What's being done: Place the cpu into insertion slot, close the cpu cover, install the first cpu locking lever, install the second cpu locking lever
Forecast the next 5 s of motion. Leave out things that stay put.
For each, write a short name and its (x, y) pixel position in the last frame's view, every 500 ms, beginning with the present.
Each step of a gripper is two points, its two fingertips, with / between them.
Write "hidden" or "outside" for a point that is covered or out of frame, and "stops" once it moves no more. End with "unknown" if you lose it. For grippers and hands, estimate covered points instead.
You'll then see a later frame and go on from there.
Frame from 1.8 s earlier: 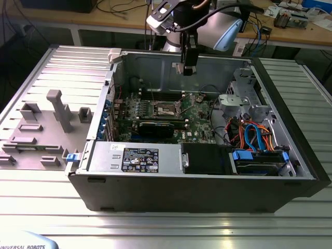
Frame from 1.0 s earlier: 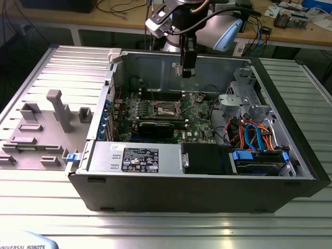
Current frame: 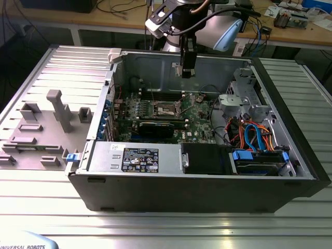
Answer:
square silver CPU: (186, 71) (185, 72) (184, 74) (181, 77) (178, 80) (177, 81) (177, 81) (177, 82) (177, 83) (176, 84) (175, 86)
gripper: (186, 77)/(184, 67) (185, 77)/(184, 67) (183, 81)/(182, 71) (180, 84)/(179, 74) (177, 87)/(176, 77) (177, 87)/(176, 77) (177, 87)/(176, 77) (177, 88)/(176, 78) (176, 92)/(175, 82) stops

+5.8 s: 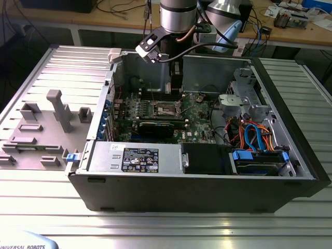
square silver CPU: (174, 88) (173, 90) (172, 91) (172, 93) (172, 93) (171, 94) (171, 95) (170, 96) stops
gripper: (175, 94)/(174, 84) (174, 96)/(173, 86) (173, 98)/(172, 88) (173, 99)/(172, 88) (173, 99)/(172, 88) (173, 99)/(172, 89) (172, 100)/(171, 90) (170, 102)/(170, 91) stops

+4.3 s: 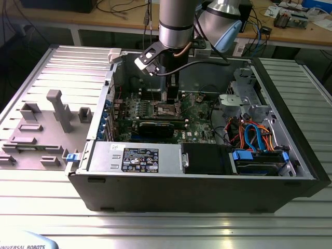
square silver CPU: (169, 97) (169, 97) (169, 97) (169, 99) (169, 102) (168, 103) (167, 105) stops
gripper: (170, 103)/(170, 93) (170, 103)/(170, 93) (170, 103)/(170, 93) (170, 105)/(169, 95) (169, 108)/(169, 98) (169, 110)/(168, 100) (168, 112)/(167, 102) stops

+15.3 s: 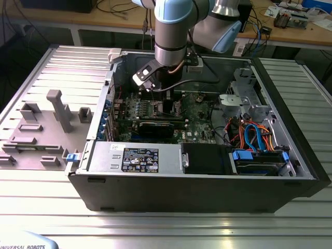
gripper: (166, 114)/(166, 103) (166, 114)/(166, 102) (166, 112)/(166, 102) (166, 108)/(166, 104) (166, 106)/(166, 106) (166, 106)/(166, 106) (166, 106)/(166, 106) (166, 105)/(166, 105) (166, 104)/(166, 104) (166, 100)/(166, 100) (167, 96)/(167, 96)

